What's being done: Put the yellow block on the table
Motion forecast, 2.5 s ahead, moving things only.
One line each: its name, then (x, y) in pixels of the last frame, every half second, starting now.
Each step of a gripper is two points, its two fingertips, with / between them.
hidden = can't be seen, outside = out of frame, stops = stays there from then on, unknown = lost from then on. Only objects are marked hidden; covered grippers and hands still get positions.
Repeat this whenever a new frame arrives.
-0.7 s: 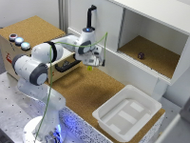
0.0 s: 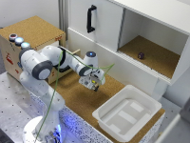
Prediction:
gripper: (96, 83)/(93, 81) (94, 82)/(91, 81) (96, 83)/(89, 79) (96, 83)/(88, 78) (97, 80)/(90, 75) (91, 74)/(83, 70)

